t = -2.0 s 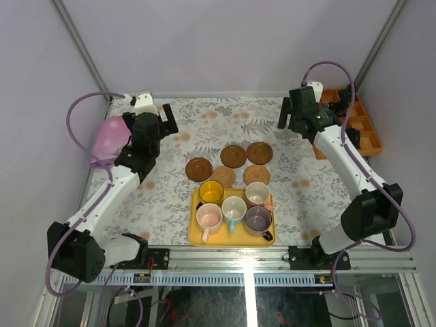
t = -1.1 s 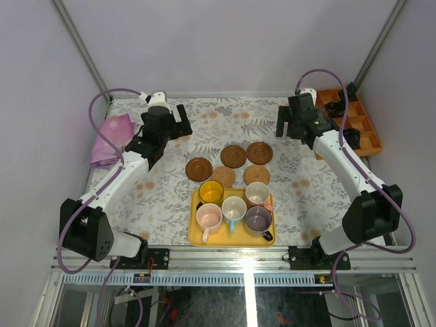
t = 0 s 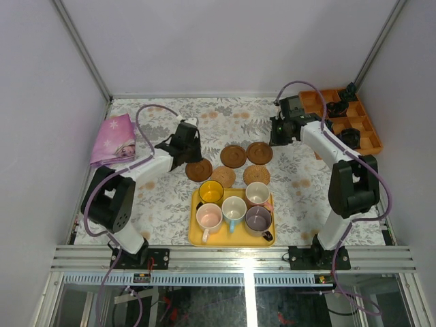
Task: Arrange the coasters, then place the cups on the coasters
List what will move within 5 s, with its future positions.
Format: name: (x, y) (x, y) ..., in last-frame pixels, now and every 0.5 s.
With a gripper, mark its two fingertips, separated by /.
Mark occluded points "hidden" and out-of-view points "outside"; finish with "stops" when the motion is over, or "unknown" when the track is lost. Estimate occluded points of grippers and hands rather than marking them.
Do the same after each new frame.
dark brown wooden coaster: (199, 169) (199, 169) (198, 168) (193, 162) (192, 160) (192, 160) (192, 160) (192, 160) (194, 158) (206, 149) (220, 146)
dark brown wooden coaster: (233, 156) (233, 156) (233, 156) (233, 156) (233, 156) (233, 156) (233, 156) (233, 156) (244, 150) (257, 146) (258, 146)
dark brown wooden coaster: (260, 153) (260, 153) (262, 153) (277, 149) (279, 149) (279, 149) (279, 149) (279, 149) (280, 149) (284, 149) (284, 149)
robot's left gripper: (201, 157)/(201, 157) (208, 165)/(208, 165) (201, 166)/(201, 166) (190, 155)/(191, 155) (190, 139)/(190, 139) (210, 157)/(210, 157) (207, 164)/(207, 164) (188, 155)/(191, 155) (191, 155)/(193, 154) (207, 145)/(208, 145) (223, 142)/(225, 142)
robot's right gripper: (270, 145)/(270, 145) (253, 151)/(253, 151) (262, 151)/(262, 151) (282, 148)/(282, 148) (286, 133)/(286, 133) (259, 143)/(259, 143) (237, 154)/(237, 154) (236, 155)/(236, 155) (250, 148)/(250, 148) (262, 144)/(262, 144) (262, 144)/(262, 144)

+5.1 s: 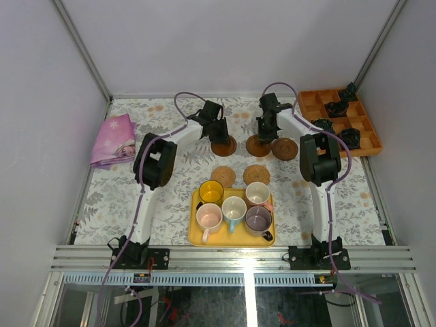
light woven coaster: (223, 177) (223, 177) (223, 177) (223, 177) (223, 177) (221, 177) (211, 173) (192, 162) (178, 153) (173, 154) (173, 154)
light woven coaster: (256, 176) (256, 176) (256, 176) (256, 176) (256, 176) (255, 175) (244, 170) (225, 163) (207, 158) (203, 151) (203, 151)
robot's left gripper: (226, 142)/(228, 142) (231, 143)/(234, 142) (230, 143)/(235, 142) (222, 147)/(225, 147) (230, 169)/(231, 170) (226, 175)/(226, 175) (211, 168)/(212, 168) (190, 157)/(191, 157) (177, 149)/(178, 149) (172, 150)/(173, 149) (172, 138)/(182, 135)
robot's right gripper: (262, 144)/(262, 144) (257, 141)/(257, 141) (253, 140)/(253, 140) (259, 141)/(259, 141) (261, 159)/(261, 159) (263, 173)/(263, 173) (248, 169)/(248, 169) (224, 162)/(224, 162) (209, 157)/(209, 157) (204, 143)/(204, 143) (213, 117)/(213, 117)

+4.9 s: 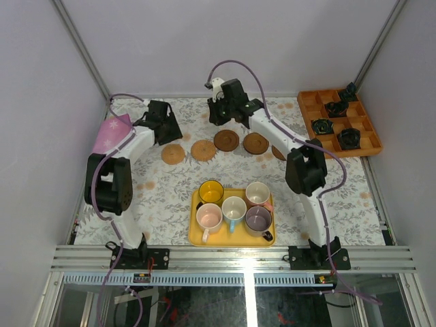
dark brown wooden coaster: (226, 140) (226, 140) (226, 140) (229, 145) (231, 148) (230, 151) (227, 155) (226, 155) (226, 153) (228, 150) (230, 149)
robot's left gripper: (170, 140)/(180, 136) (200, 146)/(204, 145) (206, 147)/(211, 146) (203, 147)/(209, 146) (194, 145)/(200, 144) (174, 147)/(179, 146) (170, 154)/(174, 153) stops
robot's right gripper: (210, 121)/(211, 121) (225, 132)/(225, 132) (229, 139)/(229, 139) (234, 147)/(234, 147) (233, 149)/(233, 149) (231, 153)/(231, 153) (223, 155)/(223, 155) (223, 153)/(223, 153) (227, 151)/(227, 151) (230, 147)/(230, 147) (235, 147)/(235, 147)

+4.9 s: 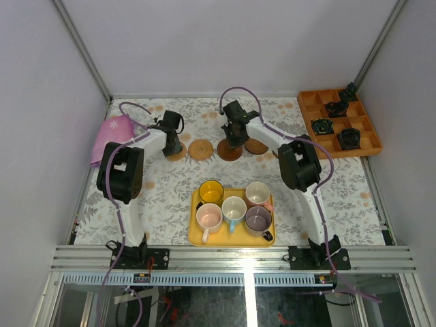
robot's left gripper: (172, 154)/(176, 152) (167, 145)/(178, 141) (165, 145)/(179, 139) (169, 147)/(183, 142) (174, 150)/(187, 144) stops
robot's right gripper: (234, 148)/(234, 148) (242, 130)/(242, 130) (261, 136)/(261, 136) (258, 142)/(258, 142) (256, 150)/(256, 150) (253, 152)/(253, 152) (262, 140)/(262, 140) (283, 144)/(283, 144) (282, 149)/(282, 149) (280, 151)/(280, 151) (279, 153)/(279, 153)

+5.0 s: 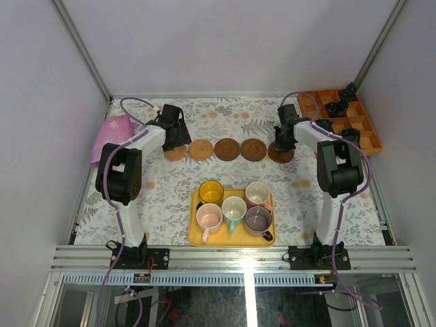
robot's left gripper: (173, 148)/(186, 142) (172, 148)/(186, 142) (167, 138)/(181, 133) (166, 144)/(180, 139) (165, 148)/(180, 143) (165, 148)/(179, 143) (165, 148)/(179, 143) (165, 148)/(179, 143) (162, 140)/(177, 134) (151, 129)/(173, 123) (153, 127)/(176, 120)
robot's right gripper: (279, 153)/(279, 153) (279, 154)/(279, 154) (285, 129)/(285, 129) (282, 163)/(282, 163) (272, 167)/(272, 167) (271, 166)/(271, 166) (274, 164)/(274, 164) (275, 163)/(275, 163) (276, 148)/(278, 148) (296, 133)/(321, 137) (291, 143)/(312, 145)

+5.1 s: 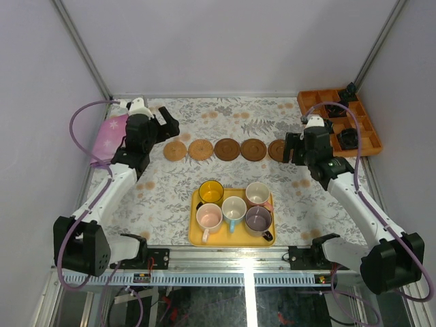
robot's left gripper: (156, 129)/(177, 121) (160, 139)/(181, 131) (163, 141)/(183, 133) stops
robot's right gripper: (284, 153)/(303, 153) (274, 180)/(288, 177) (267, 189)/(276, 186) (270, 198)/(279, 196) (266, 193)/(275, 191) (264, 189)/(270, 188) (261, 183)/(264, 182) (257, 180)/(265, 178) (266, 174)/(277, 170) (279, 190)/(293, 185) (273, 193)/(287, 187)

